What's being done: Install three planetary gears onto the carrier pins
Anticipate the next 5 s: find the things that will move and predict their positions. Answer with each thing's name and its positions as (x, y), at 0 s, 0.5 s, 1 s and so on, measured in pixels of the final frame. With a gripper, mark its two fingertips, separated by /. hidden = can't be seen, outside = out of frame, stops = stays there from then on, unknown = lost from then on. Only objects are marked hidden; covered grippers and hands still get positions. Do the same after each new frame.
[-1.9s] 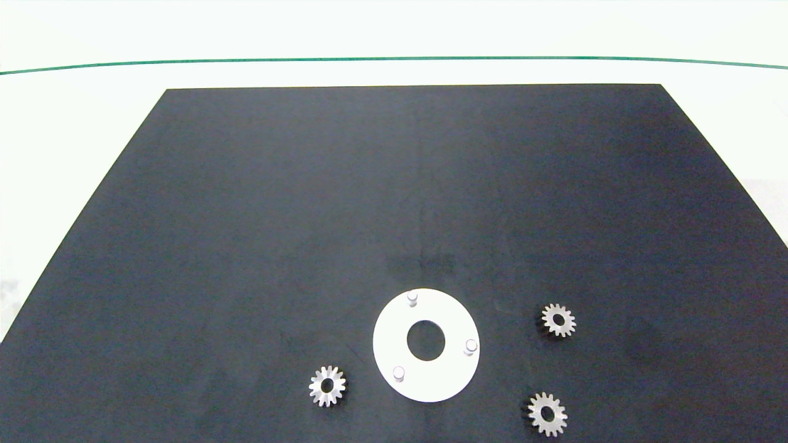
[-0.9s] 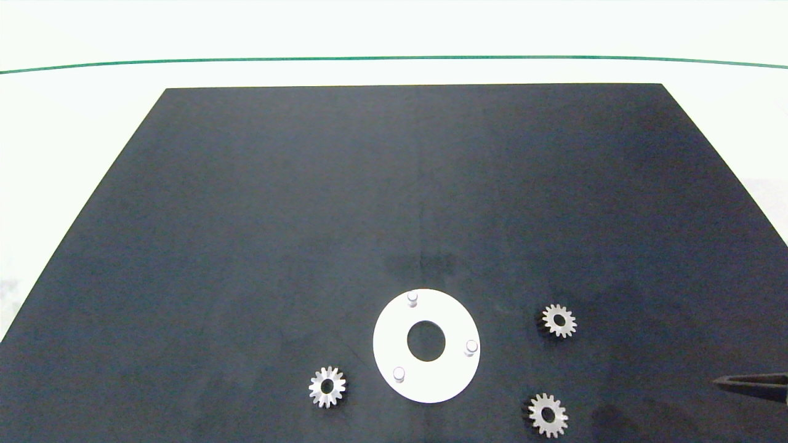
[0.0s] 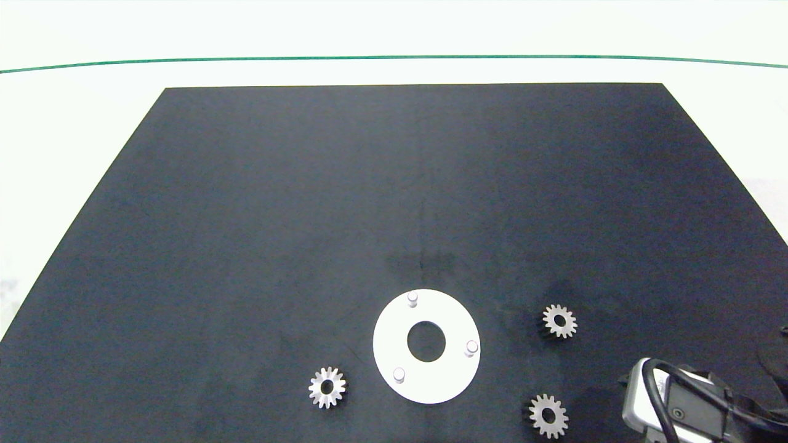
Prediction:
right gripper: (618, 381)/(582, 442) (579, 382)/(543, 442) (555, 394)/(519, 442) (548, 389)/(510, 442) (546, 385)/(508, 442) (542, 386)/(515, 436) (537, 393)/(518, 425) (536, 395)/(517, 425) (537, 395)/(519, 425) (539, 392)/(521, 422) (535, 379)/(517, 409)

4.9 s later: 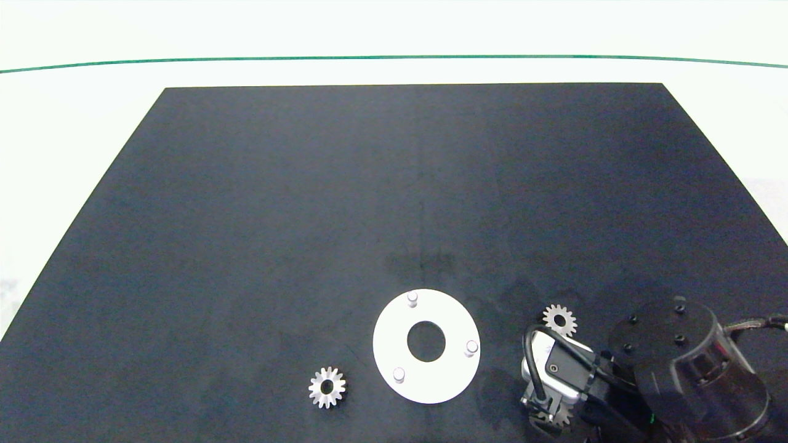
small metal gear: (552, 410) (523, 382) (495, 353) (482, 343) (478, 344) (474, 344) stops
right gripper: (542, 386)/(523, 416) (516, 358)/(498, 388) (490, 330)/(473, 361) (478, 320)/(461, 352) (476, 322)/(459, 355) (473, 324)/(457, 358) (470, 322)/(454, 358) (473, 321)/(454, 361) (510, 306)/(468, 363) (649, 327)/(593, 394) (655, 319)/(595, 374)

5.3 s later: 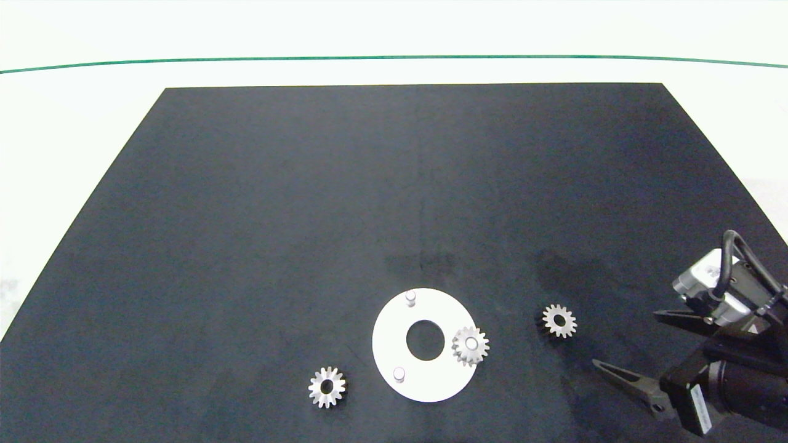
small metal gear: (559, 321) (559, 321) (559, 321) (559, 321) (559, 321) (559, 321) (559, 321) (559, 321) (554, 300) (515, 288) (453, 289)
right gripper: (653, 314)/(592, 361) (606, 302)/(549, 343) (584, 302)/(528, 340) (574, 302)/(526, 336) (568, 302)/(529, 331) (565, 305)/(531, 329) (562, 307)/(533, 328) (562, 308)/(534, 327) (558, 285)/(529, 308) (518, 273)/(491, 299) (457, 274)/(432, 302)

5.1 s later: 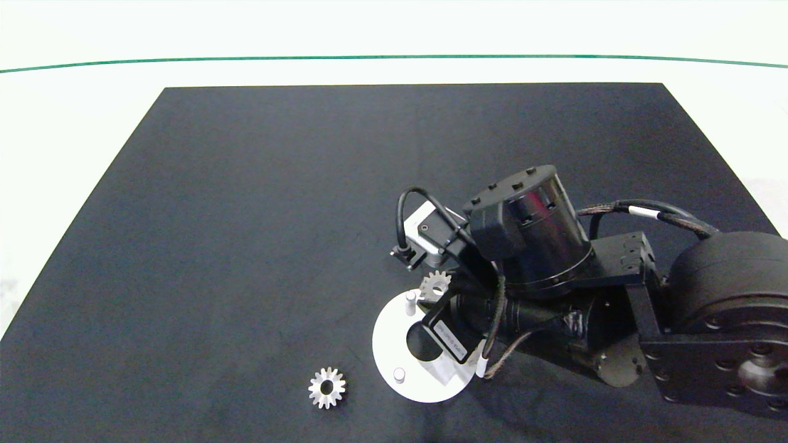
small metal gear: (437, 289) (420, 294) (416, 291) (416, 293) stops
right gripper: (441, 274)/(416, 303) (425, 279)/(401, 306) (420, 276)/(397, 303) (420, 278)/(396, 305) (421, 280)/(396, 307) (432, 282)/(409, 311) (597, 290)/(592, 336) (762, 298)/(776, 361) outside outside outside
left gripper: outside outside outside outside outside outside outside (47, 429)/(80, 442) (103, 408)/(138, 442) (164, 384)/(199, 442) (224, 361)/(261, 442)

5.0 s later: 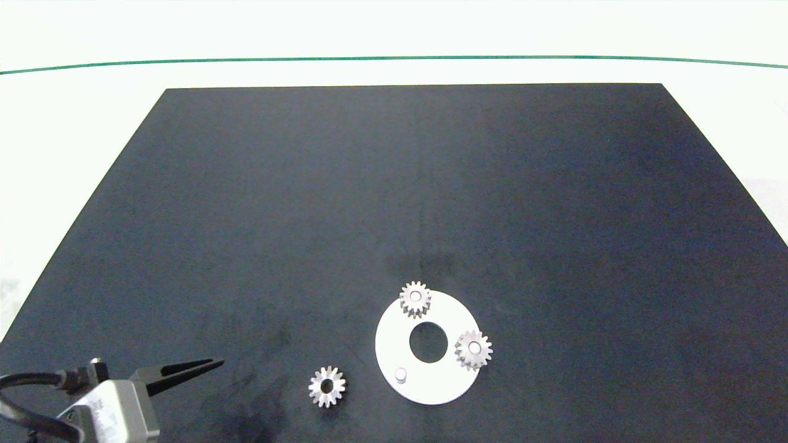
left gripper: (224, 361)/(261, 442) (276, 341)/(314, 442) (303, 356)/(341, 441) (319, 343)/(361, 433) (319, 349)/(359, 434) (316, 354)/(352, 430) (319, 358)/(350, 422) (321, 362)/(347, 413) (323, 365)/(345, 405) stops

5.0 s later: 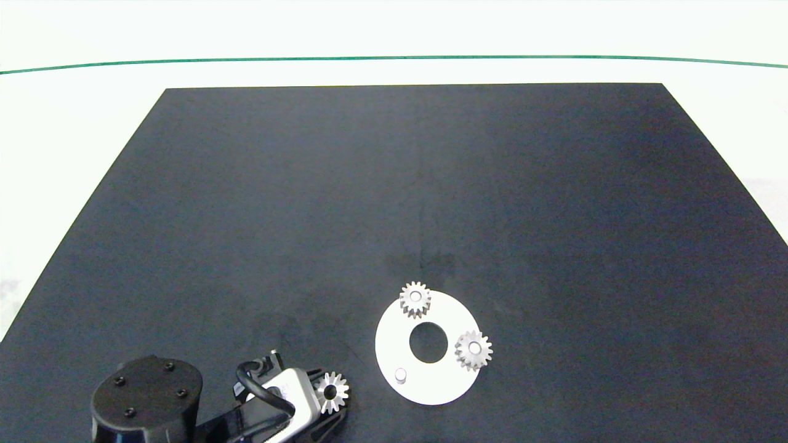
small metal gear: (330, 393) (348, 389) (371, 386) (383, 374) (396, 384) (404, 385) (404, 386) (402, 382) (401, 380) stops
left gripper: (324, 370)/(347, 410) (341, 364)/(366, 409) (363, 361)/(388, 409) (379, 348)/(400, 397) (393, 357)/(412, 406) (400, 357)/(419, 406) (400, 358)/(419, 407) (400, 355)/(418, 403) (399, 354)/(417, 401) stops

